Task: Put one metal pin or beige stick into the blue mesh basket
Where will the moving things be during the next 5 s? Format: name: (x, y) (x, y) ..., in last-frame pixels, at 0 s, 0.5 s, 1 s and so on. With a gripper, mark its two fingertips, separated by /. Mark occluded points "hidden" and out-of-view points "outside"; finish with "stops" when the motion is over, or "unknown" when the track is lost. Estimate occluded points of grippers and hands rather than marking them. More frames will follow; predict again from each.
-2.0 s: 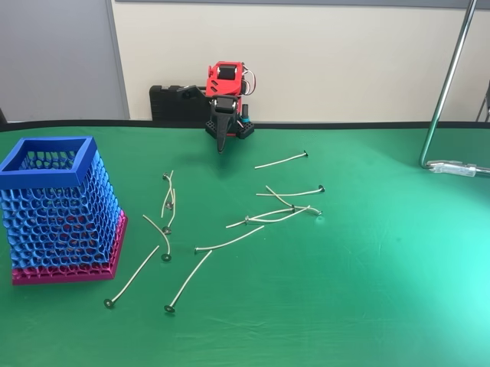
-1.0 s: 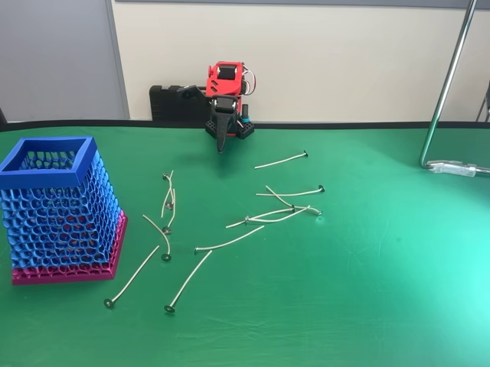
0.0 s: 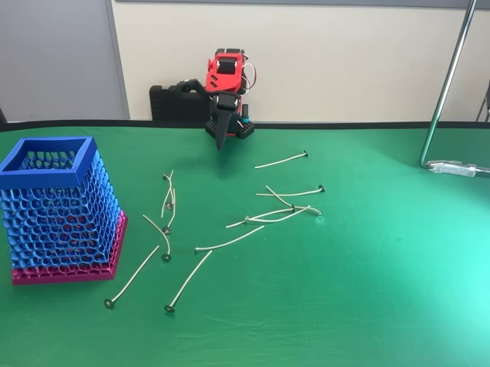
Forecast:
gripper: (220, 151)/(220, 151) (212, 140)/(212, 140) (198, 141)/(198, 141) (185, 151)/(185, 151) (170, 160)/(170, 160) (167, 162)/(174, 164) (165, 165)/(176, 169) (161, 168)/(172, 171) (161, 171)/(171, 174) (157, 175)/(167, 178) (160, 177)/(169, 180)

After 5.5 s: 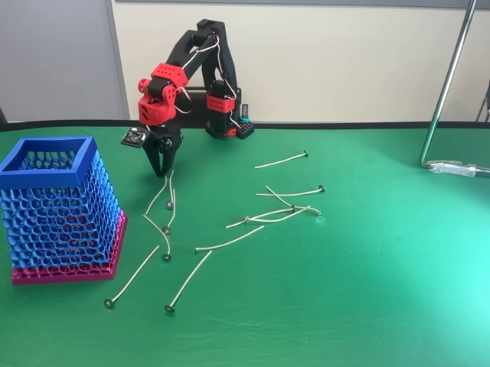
beige wick with metal base: (158, 193) (162, 190) (163, 181) (153, 150) (136, 114) (96, 108) (64, 104) hidden hidden hidden hidden
gripper: (160, 177)/(163, 177) (160, 176)/(160, 176) (161, 168)/(162, 168) (156, 146)/(156, 146) (128, 123)/(128, 123) (74, 120)/(74, 120) (55, 118)/(56, 118) (42, 123)/(42, 123) (29, 114)/(29, 114) (28, 109)/(36, 114) (56, 93)/(56, 93)

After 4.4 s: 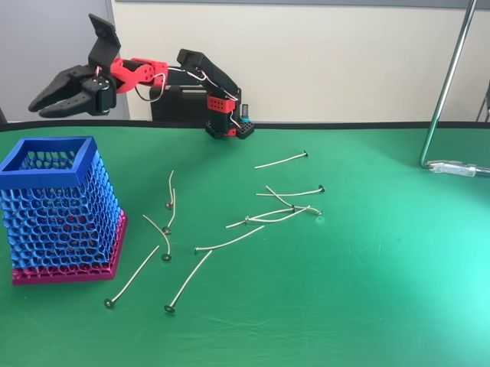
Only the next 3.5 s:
gripper: (26, 109)/(35, 115) (44, 93)/(44, 93) (120, 95)/(120, 95) (191, 115)/(191, 115) (221, 128)/(221, 128) (227, 144)/(227, 144) (228, 153)/(228, 153) (228, 154)/(228, 154)

